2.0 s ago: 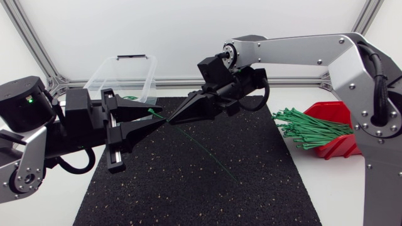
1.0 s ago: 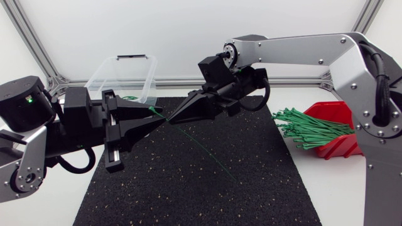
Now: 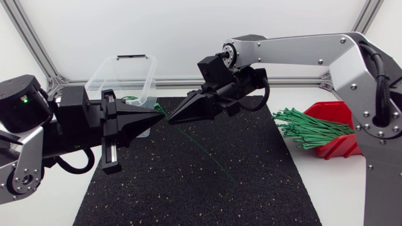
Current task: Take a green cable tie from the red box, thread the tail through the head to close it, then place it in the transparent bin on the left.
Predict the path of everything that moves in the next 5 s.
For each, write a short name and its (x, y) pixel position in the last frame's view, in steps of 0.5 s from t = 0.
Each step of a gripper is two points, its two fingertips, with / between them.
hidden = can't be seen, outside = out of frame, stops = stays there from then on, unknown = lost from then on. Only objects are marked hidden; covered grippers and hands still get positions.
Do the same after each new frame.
green cable tie: (194, 141) (194, 143) (194, 142) (195, 140) (196, 140) (188, 136) (182, 136) (179, 137) (179, 137) (176, 132) (175, 127)
left gripper: (164, 114)/(165, 116) (166, 114)/(166, 119) (165, 114)/(167, 119) (166, 115)/(167, 118) (167, 114)/(168, 117) (166, 113)/(166, 116) (159, 113)/(159, 116) (156, 115)/(156, 118) (158, 113)/(159, 116) (157, 103)/(157, 105) (158, 97)/(158, 100)
right gripper: (168, 121)/(170, 124) (166, 122)/(169, 125) (168, 120)/(170, 123) (169, 119)/(171, 122) (169, 119)/(172, 122) (171, 114)/(177, 119) (178, 116)/(186, 125) (184, 120)/(193, 135) (190, 110)/(191, 133) (190, 94)/(180, 119) (179, 100)/(166, 120)

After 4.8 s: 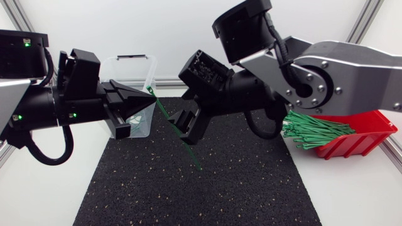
left gripper: (156, 97)/(157, 100) (159, 98)/(160, 100) (161, 98)/(161, 100) (161, 98)/(161, 100) (162, 94)/(162, 96) (163, 92)/(163, 94) (166, 93)/(166, 96) (168, 95)/(168, 98) (166, 95)/(169, 100) (159, 97)/(161, 102) (158, 100)/(161, 108)
right gripper: (182, 97)/(167, 120) (176, 104)/(164, 120) (170, 110)/(163, 118) (165, 113)/(163, 116) (163, 113)/(161, 116) (162, 114)/(160, 117) (163, 117)/(161, 120) (164, 120)/(162, 123) (166, 121)/(163, 124) (168, 119)/(165, 122) (169, 118)/(166, 121)

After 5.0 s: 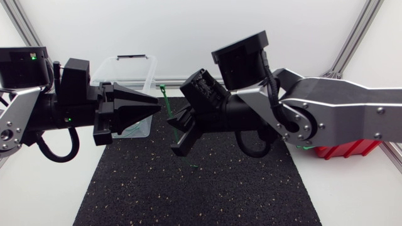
green cable tie: (175, 129) (174, 129) (174, 129) (174, 130) (173, 131) (174, 131) (172, 130) (170, 134) (175, 136) (177, 149) (175, 156)
left gripper: (158, 100)/(161, 108) (160, 96)/(163, 105) (161, 96)/(165, 104) (163, 97)/(166, 103) (165, 97)/(167, 102) (166, 99)/(167, 102) (169, 96)/(169, 99) (166, 101)/(166, 104) (175, 94)/(175, 98) (182, 101)/(182, 105) (186, 107)/(185, 110)
right gripper: (169, 118)/(166, 121) (168, 119)/(165, 122) (168, 119)/(165, 122) (168, 120)/(165, 123) (168, 121)/(165, 124) (168, 121)/(165, 124) (171, 119)/(163, 127) (187, 116)/(178, 132) (220, 123)/(208, 151) (222, 127)/(210, 145) (206, 156)/(200, 172)

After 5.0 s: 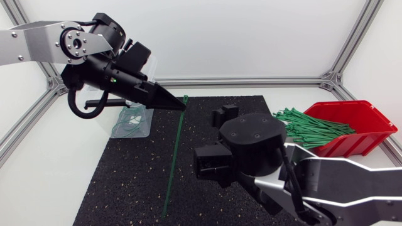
green cable tie: (175, 156) (169, 157) (165, 156) (167, 155) (165, 156) (163, 157) (162, 158) (161, 159) (162, 161) (163, 164) (164, 167)
left gripper: (186, 107)/(185, 110) (183, 108)/(182, 111) (182, 108)/(180, 111) (184, 107)/(183, 110) (183, 107)/(182, 110) (182, 108)/(180, 110) (180, 108)/(179, 111) (180, 109)/(178, 112) (179, 110)/(178, 113) (178, 114)/(177, 117) (179, 118)/(177, 121)
right gripper: (206, 156)/(200, 172) (183, 156)/(185, 186) (163, 164)/(170, 197) (149, 177)/(158, 203) (148, 188)/(154, 205) (145, 194)/(150, 207) (143, 200)/(147, 209) (141, 203)/(144, 208) (143, 200)/(145, 204) (155, 194)/(156, 198) (167, 191)/(168, 195)

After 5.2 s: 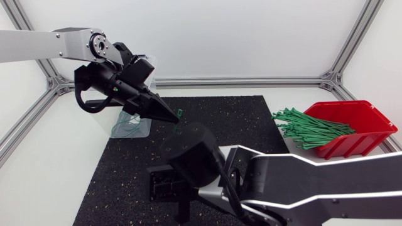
green cable tie: (165, 168) (165, 172) (167, 172) (166, 173) (159, 178) (164, 176) (171, 168) (173, 166) stops
left gripper: (180, 120)/(178, 123) (178, 131)/(177, 133) (176, 135)/(174, 138) (178, 140)/(176, 143) (184, 139)/(182, 141) (193, 134)/(191, 137) (198, 126)/(196, 128) (200, 125)/(199, 127) (202, 126)/(200, 129) (204, 128)/(202, 130) (205, 129)/(203, 131)
right gripper: (170, 191)/(171, 195) (170, 196)/(171, 200) (176, 185)/(183, 197) (182, 168)/(197, 196) (193, 163)/(209, 198) (169, 174)/(186, 209) (153, 192)/(164, 214) (149, 195)/(158, 212) (147, 193)/(155, 209) (145, 191)/(153, 206) (146, 191)/(152, 204)

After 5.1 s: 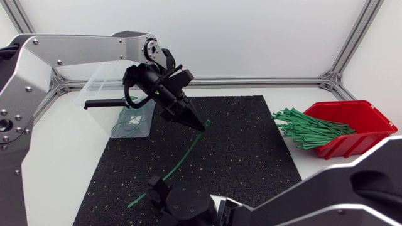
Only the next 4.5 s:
green cable tie: (175, 168) (175, 168) (180, 169) (184, 170) (189, 171) (192, 172) (194, 171) (193, 170) (193, 169) (198, 165)
left gripper: (205, 129)/(203, 131) (205, 129)/(203, 131) (203, 130)/(201, 133) (201, 131)/(199, 134) (199, 132)/(197, 135) (199, 132)/(197, 135) (199, 133)/(197, 135) (199, 134)/(197, 137) (200, 136)/(198, 139) (204, 136)/(202, 139)
right gripper: (146, 191)/(152, 203) (146, 193)/(151, 200) (154, 191)/(157, 197) (161, 190)/(163, 194) (168, 189)/(169, 192) (174, 191)/(175, 194) (179, 191)/(179, 194) (182, 186)/(182, 189) (184, 182)/(185, 185) (192, 170)/(192, 173)

